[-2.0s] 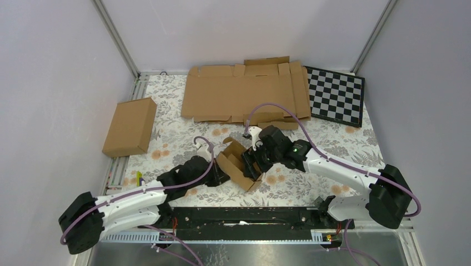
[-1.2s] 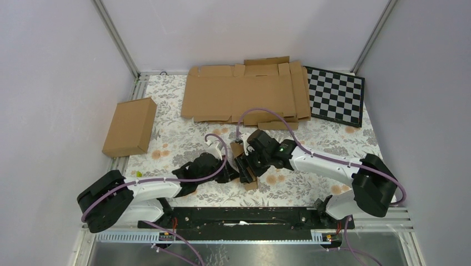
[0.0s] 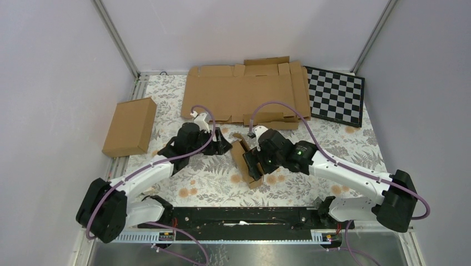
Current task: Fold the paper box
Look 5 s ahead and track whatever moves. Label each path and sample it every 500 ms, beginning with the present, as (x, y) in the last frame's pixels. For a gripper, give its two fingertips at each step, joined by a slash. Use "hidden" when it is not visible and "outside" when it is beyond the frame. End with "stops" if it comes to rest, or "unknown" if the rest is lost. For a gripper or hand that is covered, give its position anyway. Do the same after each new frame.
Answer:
small brown cardboard box: (247, 162) (249, 164) (250, 166) (253, 167) (255, 168) (258, 172) (257, 175) (258, 176) (258, 174) stops
robot's left gripper: (219, 145)/(232, 146) (227, 146)/(235, 146) (231, 147)/(238, 147) (234, 148)/(241, 148) (231, 148)/(238, 149) (229, 141)/(239, 145) (243, 149)/(245, 151) (244, 151)/(245, 152) (240, 153)/(241, 153) stops
robot's right gripper: (250, 174)/(267, 162) (254, 171)/(263, 166) (248, 171)/(264, 162) (242, 168)/(258, 160) (249, 167)/(259, 161) (253, 175)/(260, 168) (252, 178)/(260, 170) (253, 179)/(260, 172) (251, 180)/(263, 168) (252, 176)/(266, 164) (254, 176)/(270, 163)

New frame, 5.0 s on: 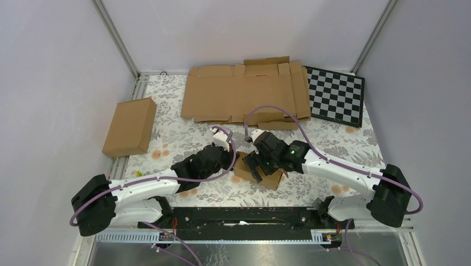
robot's right gripper: (254, 176)/(270, 163) (264, 171)/(283, 160) (285, 170)/(289, 169) (283, 172)/(284, 172) (281, 173)/(282, 173) (279, 174)/(282, 174) (279, 175)/(281, 176) stops

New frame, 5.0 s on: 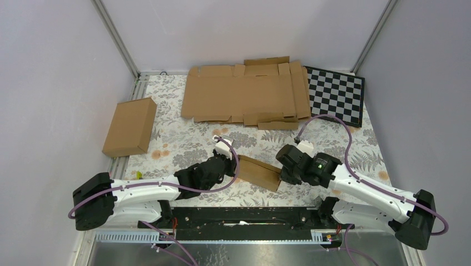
small brown cardboard box: (259, 173) (260, 175) (261, 175) (261, 175) (261, 175) (261, 175) (262, 177) (263, 178) (266, 182) (265, 186) (263, 194)
robot's left gripper: (239, 157)/(239, 157) (239, 159)/(240, 159) (240, 160)/(240, 160) (240, 160)/(241, 160) (241, 160)/(241, 161) (241, 161)/(242, 161) (241, 161)/(242, 161) (243, 164)/(244, 164) (246, 168)/(246, 169) (246, 170)/(246, 170) (242, 171)/(247, 174)
robot's right gripper: (280, 177)/(280, 177) (283, 178)/(283, 178) (284, 178)/(284, 178) (286, 177)/(286, 177) (287, 177)/(287, 177) (283, 179)/(285, 180) (275, 175)/(294, 170) (264, 167)/(273, 161) (261, 179)/(271, 172) (262, 174)/(267, 170) (265, 183)/(266, 182)

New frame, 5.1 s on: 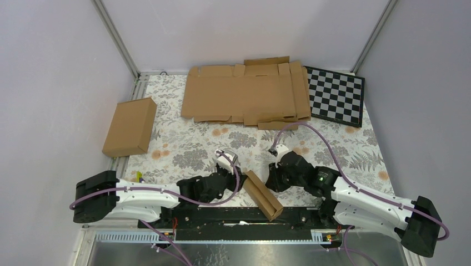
robot's left gripper: (240, 171)/(247, 174) (227, 174)/(239, 179) (238, 179)/(238, 179) (241, 192)/(241, 193) (244, 191)/(245, 191) (248, 167)/(248, 167) (257, 167)/(257, 167) (258, 169)/(258, 169) (249, 165)/(250, 165) (228, 162)/(242, 164) (221, 162)/(237, 163)
robot's right gripper: (266, 185)/(267, 184) (263, 176)/(266, 175) (255, 184)/(256, 183) (255, 193)/(256, 192) (254, 196)/(255, 195) (264, 187)/(264, 187) (275, 207)/(275, 207) (271, 209)/(274, 208) (260, 193)/(276, 187) (260, 189)/(278, 182) (258, 197)/(274, 189)

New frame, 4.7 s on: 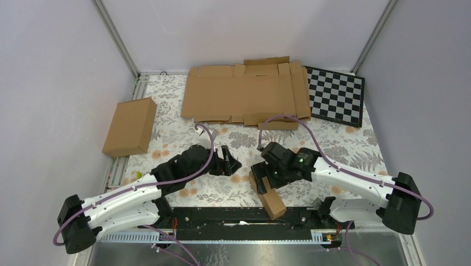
small brown cardboard box: (267, 193) (262, 191) (218, 172) (177, 129) (153, 114) (168, 117) (166, 119) (166, 121) (166, 122) (160, 118) (127, 97)
robot's left gripper: (226, 162)/(240, 163) (218, 161)/(233, 162) (204, 155)/(221, 157) (182, 140)/(198, 141) (179, 136)/(196, 137) (187, 138)/(207, 138) (166, 129)/(189, 127) (161, 121)/(182, 122) (154, 115)/(175, 114) (161, 121)/(171, 120) (135, 105)/(147, 104)
robot's right gripper: (258, 192)/(277, 184) (258, 195)/(271, 188) (228, 179)/(239, 175) (174, 137)/(183, 138) (148, 114)/(160, 121) (195, 118)/(206, 123) (249, 141)/(262, 137) (267, 160)/(282, 154) stops

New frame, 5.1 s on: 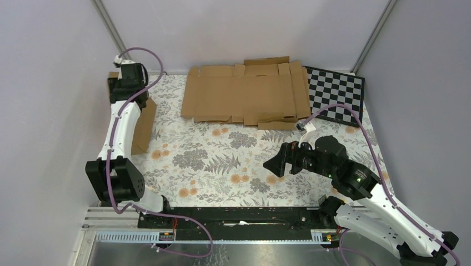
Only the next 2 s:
small brown cardboard box: (118, 92) (115, 124) stops
robot's left gripper: (114, 104)/(126, 103) (120, 107)/(143, 105) (162, 127)/(183, 119) (185, 144)/(203, 138) (190, 152)/(207, 150)
robot's right gripper: (264, 164)/(278, 157) (263, 163)/(278, 157) (266, 155)/(283, 150) (280, 143)/(299, 144) (303, 140)/(321, 146)

